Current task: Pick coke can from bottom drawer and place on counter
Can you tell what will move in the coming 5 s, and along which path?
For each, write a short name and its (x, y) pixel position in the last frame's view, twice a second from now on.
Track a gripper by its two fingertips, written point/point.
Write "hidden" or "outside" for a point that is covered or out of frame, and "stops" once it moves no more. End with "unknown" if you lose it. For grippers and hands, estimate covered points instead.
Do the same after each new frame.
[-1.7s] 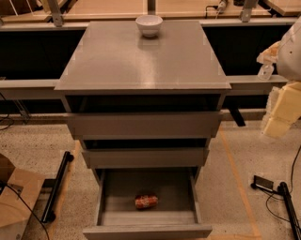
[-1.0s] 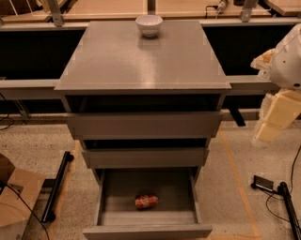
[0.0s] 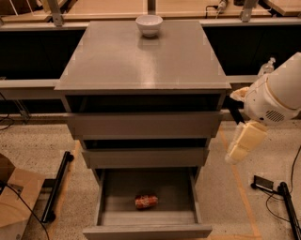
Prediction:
robot gripper with yellow fingers: (230, 161)/(231, 96) (213, 167)/(214, 107) (197, 173)/(198, 118) (183, 181)/(185, 131) (177, 190)/(181, 144) (178, 200)/(180, 156) (175, 207)/(178, 164) (172, 210)/(177, 168) (170, 208)/(176, 168) (166, 204)/(174, 166) (161, 197)/(170, 163)

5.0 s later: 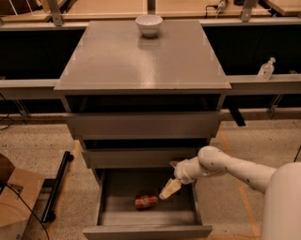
red coke can: (146, 202) (146, 202) (146, 202) (146, 202) (146, 202) (146, 202) (146, 202) (146, 202) (144, 202) (141, 203) (139, 203)
robot gripper with yellow fingers: (161, 197)/(170, 163) (161, 199)/(170, 166) (159, 202)/(168, 171) (156, 206)/(166, 176) (153, 210)/(163, 181) (152, 212)/(162, 183) (147, 213)/(156, 185) (142, 214)/(150, 187) (140, 213)/(147, 189) (139, 212)/(145, 192) (138, 210)/(143, 195)

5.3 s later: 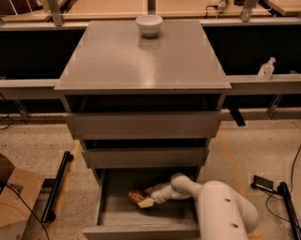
red coke can: (139, 197) (142, 189) (145, 186) (150, 186) (151, 187) (154, 186) (163, 181) (170, 183) (176, 178) (179, 166) (187, 145)
robot gripper with yellow fingers: (139, 205)/(144, 191) (142, 198)/(146, 182) (146, 195)/(149, 178) (151, 195)/(153, 178) (153, 195)/(154, 178) (155, 195)/(156, 177) (163, 193)/(165, 171) (171, 196)/(172, 170) (177, 193)/(178, 165) (179, 181)/(180, 154) (188, 159)/(189, 132)

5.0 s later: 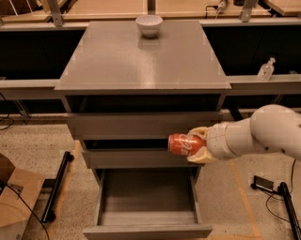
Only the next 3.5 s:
red coke can: (187, 145) (196, 118) (200, 96) (198, 82) (192, 63) (178, 54) (170, 54) (174, 63)
robot gripper with yellow fingers: (188, 159)/(189, 132) (198, 133)/(199, 104) (201, 111)/(203, 81) (200, 97)/(202, 66) (194, 77)/(194, 47) (181, 68)/(180, 39) (174, 66)/(172, 40) (177, 79)/(173, 32)

